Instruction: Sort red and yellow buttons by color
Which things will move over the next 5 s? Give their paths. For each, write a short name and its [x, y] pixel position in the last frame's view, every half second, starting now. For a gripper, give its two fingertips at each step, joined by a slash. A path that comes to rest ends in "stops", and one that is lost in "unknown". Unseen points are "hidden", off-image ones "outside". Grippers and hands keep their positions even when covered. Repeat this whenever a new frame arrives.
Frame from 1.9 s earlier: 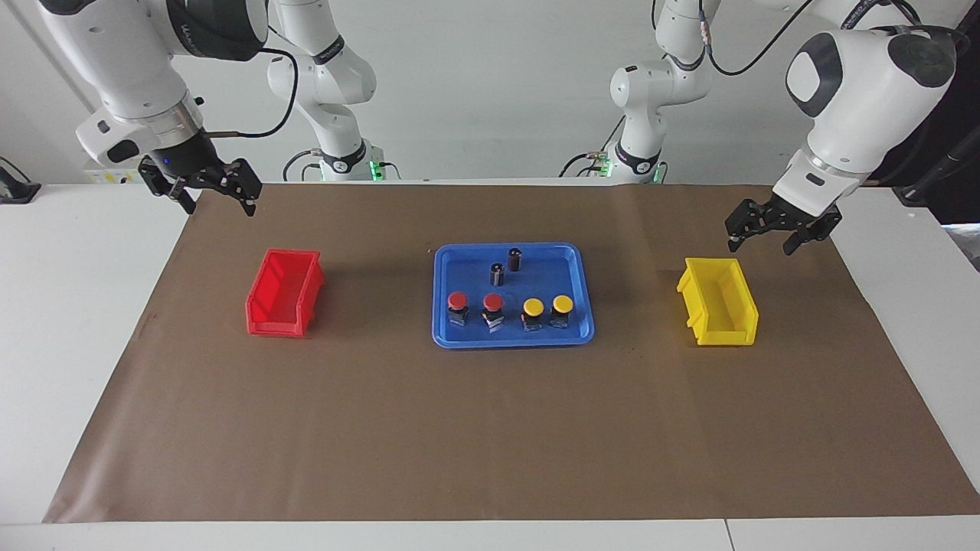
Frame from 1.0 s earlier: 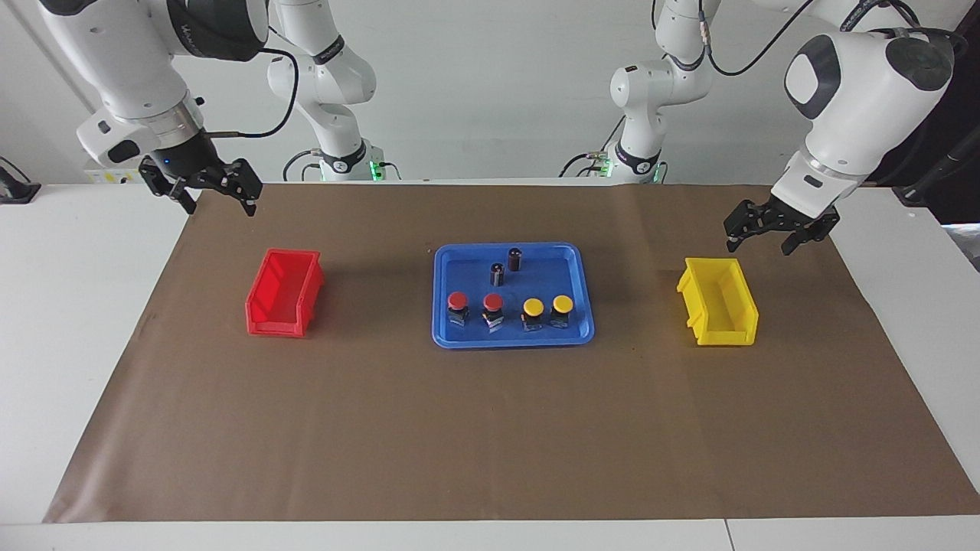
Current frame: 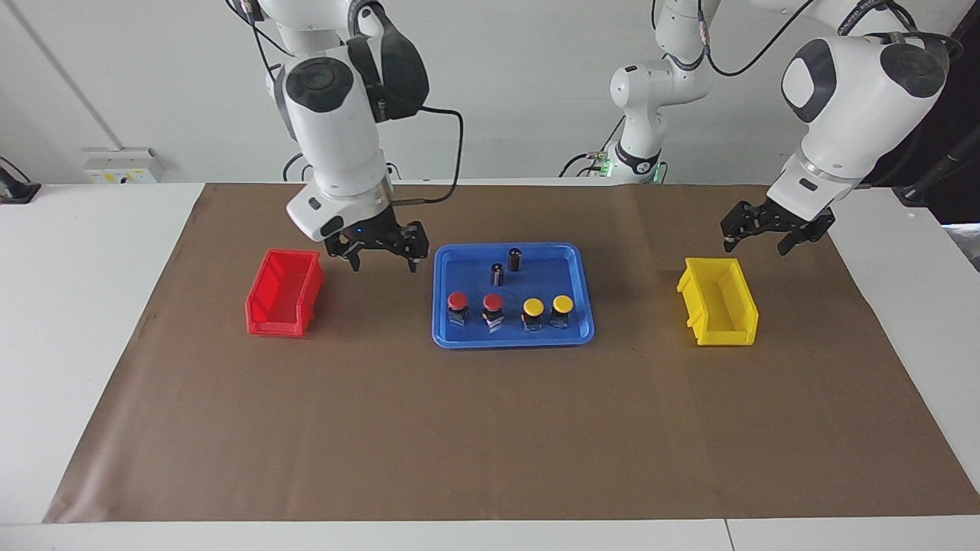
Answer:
red push button: [456, 308] [456, 308] [456, 308] [456, 308] [456, 308] [456, 308] [432, 302] [324, 274] [272, 268] [280, 271] [286, 274]
robot's left gripper: [731, 247]/[782, 250] [732, 242]/[783, 245] [728, 238]/[779, 240] [726, 238]/[776, 240] [725, 238]/[775, 240] [726, 238]/[776, 240] [675, 236]/[725, 237] [564, 262]/[610, 266] [551, 300]/[593, 305] [544, 299]/[584, 303] [551, 304]/[576, 306]
robot's right gripper: [368, 273]/[420, 275] [423, 312]/[469, 314] [430, 318]/[469, 319] [438, 312]/[471, 312] [441, 309]/[471, 309] [446, 308]/[469, 308] [432, 308]/[452, 308] [300, 269]/[323, 269] [258, 267]/[279, 265] [265, 268]/[285, 265] [275, 273]/[294, 270]

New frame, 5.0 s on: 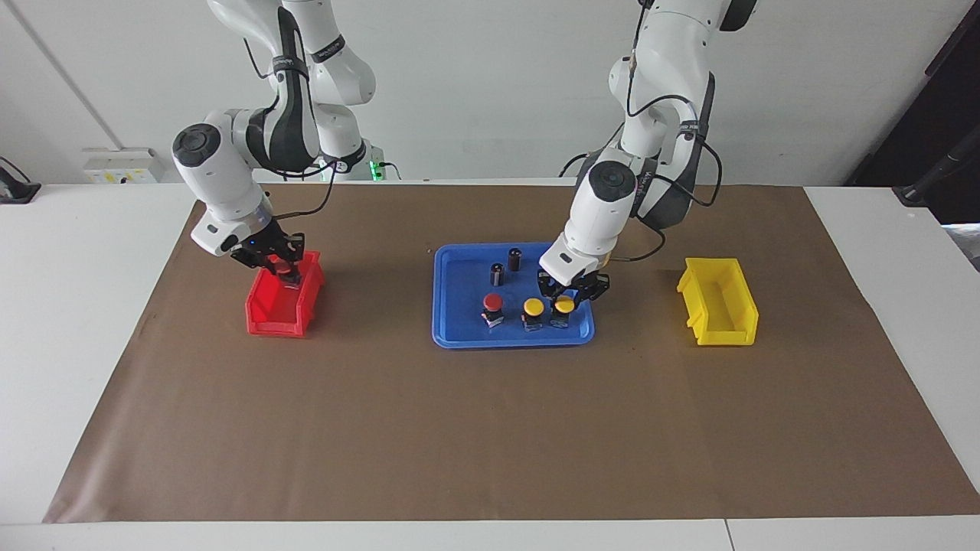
yellow push button: [562, 312] [562, 313] [584, 278] [711, 246] [728, 256] [726, 273] [721, 291] stops
robot's left gripper: [552, 305]/[574, 307] [553, 308]/[572, 309] [572, 269]/[592, 269] [720, 232]/[741, 235] [721, 247]/[740, 247] [725, 266]/[743, 264] [717, 289]/[733, 287] [714, 291]/[730, 289] [714, 290]/[732, 289] [709, 286]/[734, 285] [721, 269]/[748, 268]
robot's right gripper: [275, 273]/[294, 270] [282, 275]/[301, 272] [283, 275]/[302, 272] [280, 274]/[304, 270] [274, 267]/[299, 263] [294, 265]/[320, 261] [435, 288]/[462, 287] [480, 326]/[505, 326] [482, 318]/[507, 317] [479, 313]/[503, 312] [480, 312]/[499, 311]

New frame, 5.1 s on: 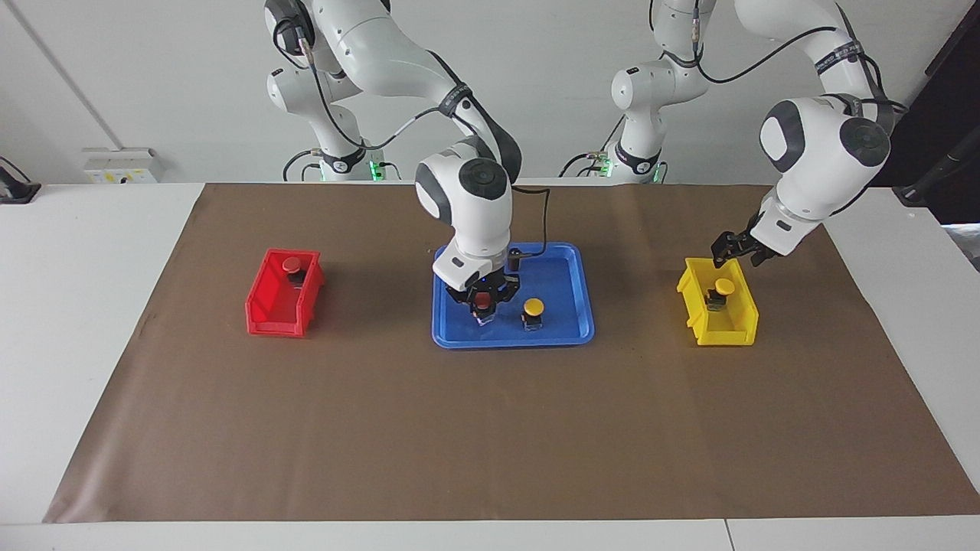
red push button: [482, 308] [354, 291] [269, 293] [275, 300] stops
yellow push button: [533, 314] [533, 314] [533, 314] [533, 314] [533, 314] [533, 314] [603, 308] [719, 299] [724, 306] stops
robot's left gripper: [720, 265]/[754, 263] [609, 265]/[652, 263] [538, 278]/[580, 276] [508, 302]/[548, 299] [521, 312]/[552, 309] [526, 313]/[543, 312] [574, 280]/[593, 278] [721, 294]/[741, 292] [722, 303]/[741, 302] [735, 305]/[754, 304] [728, 308]/[746, 307]
robot's right gripper: [473, 311]/[492, 311] [339, 290]/[361, 290] [252, 294]/[273, 293] [265, 301]/[285, 299] [263, 300]/[283, 298] [266, 302]/[286, 300] [274, 302]/[294, 300] [266, 302]/[288, 299] [267, 301]/[289, 299] [263, 298]/[289, 295] [238, 279]/[269, 275]

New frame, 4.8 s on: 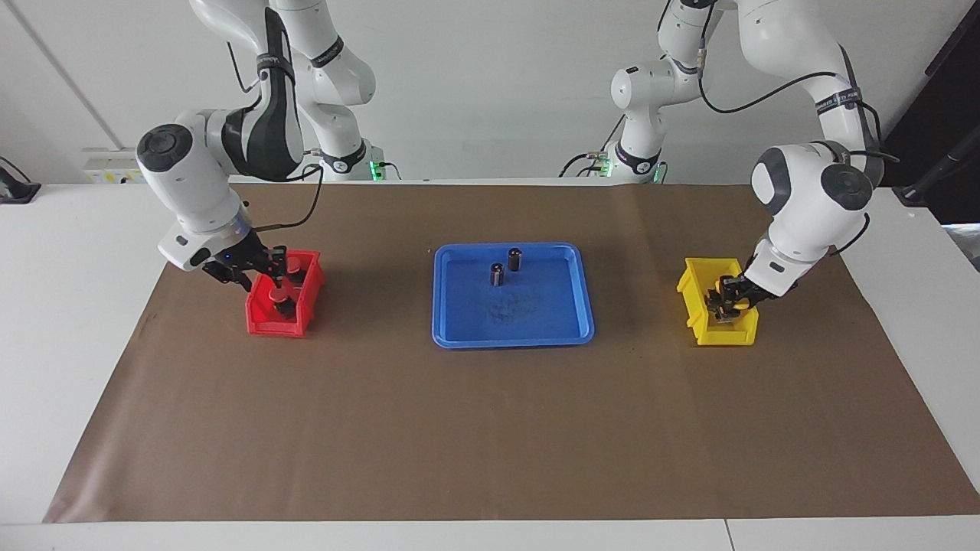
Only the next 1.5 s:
robot's left gripper: [730, 307]/[748, 306] [725, 310]/[744, 309] [720, 309]/[744, 308] [735, 289]/[764, 287]
robot's right gripper: [251, 289]/[278, 286] [203, 241]/[258, 236] [188, 217]/[243, 214] [177, 217]/[232, 216]

